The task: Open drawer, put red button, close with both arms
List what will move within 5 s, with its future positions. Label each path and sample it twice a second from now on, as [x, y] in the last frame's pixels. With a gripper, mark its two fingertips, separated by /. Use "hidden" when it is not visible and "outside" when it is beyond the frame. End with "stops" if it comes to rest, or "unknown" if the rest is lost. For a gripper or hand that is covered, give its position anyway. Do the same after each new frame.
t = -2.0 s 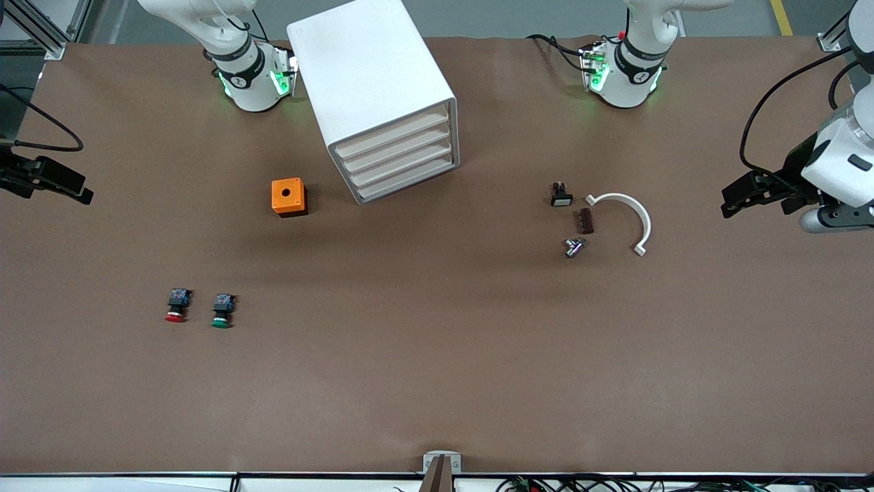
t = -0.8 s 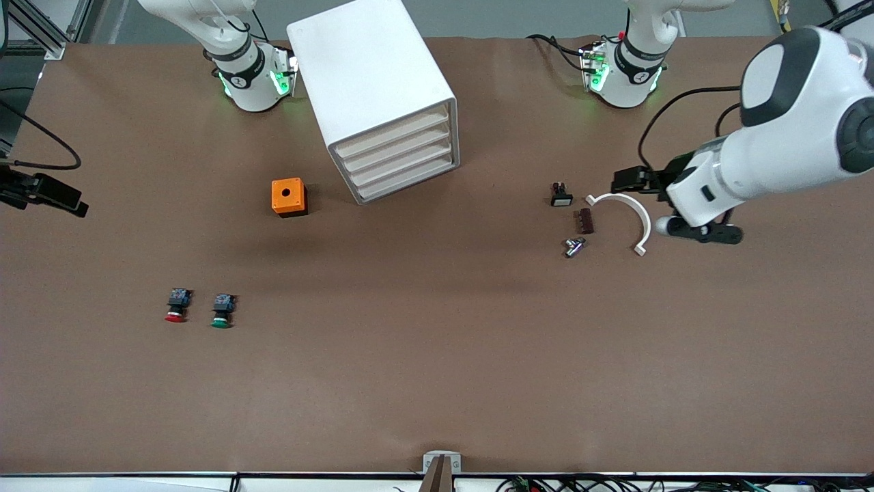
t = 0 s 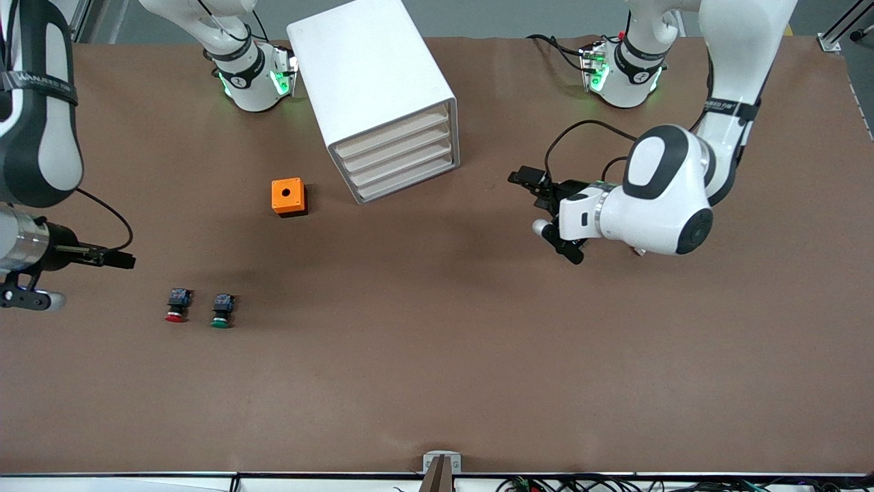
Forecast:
red push button: [178, 305] [178, 305] [178, 305] [178, 305] [178, 305] [175, 307] [175, 303] [178, 293] [186, 279] [247, 242] [322, 211]
white drawer: [380, 116] [380, 116] [380, 116] [380, 116] [380, 116] [380, 116] [381, 120] [385, 127] [390, 138] [410, 170] [408, 174]
robot's left gripper: [510, 178]/[534, 201] [478, 177]/[489, 197] [437, 159]/[445, 174] [421, 152]/[428, 169] [409, 146]/[415, 165] [400, 144]/[406, 162] [391, 143]/[395, 153] [390, 148]/[391, 150] [404, 171]/[405, 173] [424, 203]/[425, 205] [431, 212]/[435, 218]
robot's right gripper: [85, 255]/[130, 263] [121, 272]/[162, 277] [141, 285]/[178, 290] [152, 289]/[188, 294] [159, 297]/[193, 301] [166, 304]/[182, 306] [161, 311]/[177, 313] [157, 305]/[174, 306] [177, 275]/[195, 279] [240, 235]/[257, 244] [319, 202]/[333, 214]

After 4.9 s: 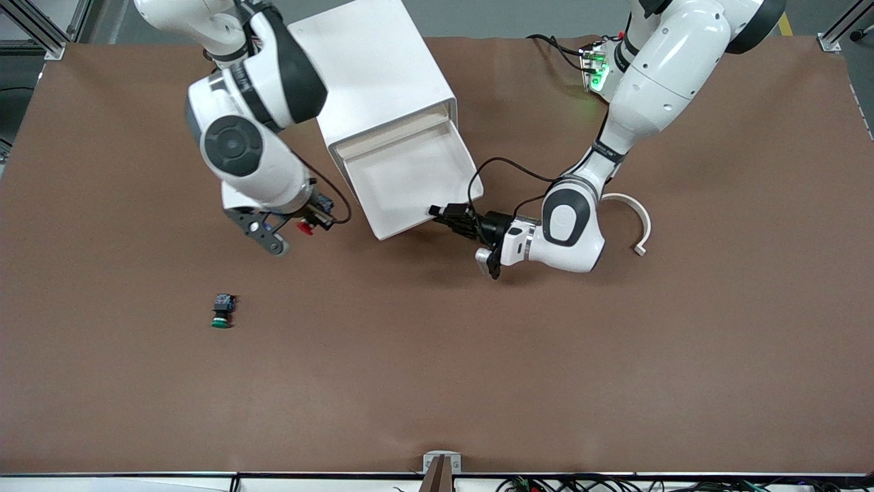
red push button: [315, 215] [364, 191] [388, 185] [396, 188] [404, 191] [411, 194] [411, 194] [411, 194] [411, 194] [409, 192] [402, 185]
robot's left gripper: [429, 210]/[432, 216] [443, 225]/[463, 234] [483, 255]/[514, 265] [531, 274]/[568, 290] [550, 289]/[589, 296] [552, 298]/[591, 293] [536, 296]/[574, 284] [497, 279]/[534, 263] [445, 257]/[481, 241] [430, 242]/[465, 229] [413, 224]/[448, 212]
robot's right gripper: [309, 206]/[324, 219] [360, 182]/[372, 195] [385, 175]/[396, 190] [400, 177]/[409, 191] [404, 180]/[414, 194] [407, 182]/[417, 198] [384, 163]/[405, 199] [288, 162]/[318, 201] [181, 173]/[223, 197] [95, 186]/[144, 195] [75, 186]/[127, 191]

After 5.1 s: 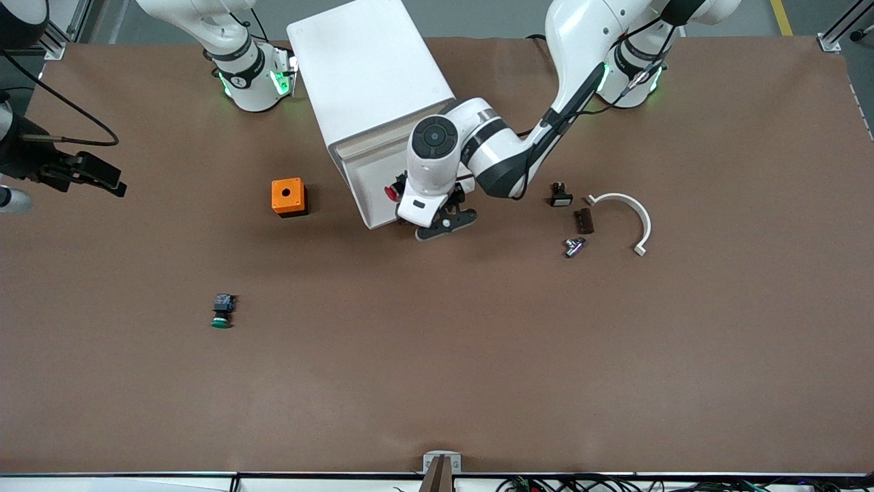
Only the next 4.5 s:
red push button: [402, 184] [390, 158] hidden hidden hidden hidden hidden hidden hidden hidden
white drawer: [403, 164] [390, 138] [380, 116] stops
robot's left gripper: [411, 221]/[446, 208] [392, 195]/[426, 182] [379, 176]/[413, 163] [375, 172]/[408, 158] [422, 239]/[458, 229] [485, 280]/[525, 273] [586, 301]/[628, 302] [654, 269]/[704, 270] [702, 212]/[758, 208] [733, 191]/[791, 188]
robot's right gripper: [70, 187]/[122, 191] [17, 187]/[74, 188] [22, 188]/[79, 188] stops

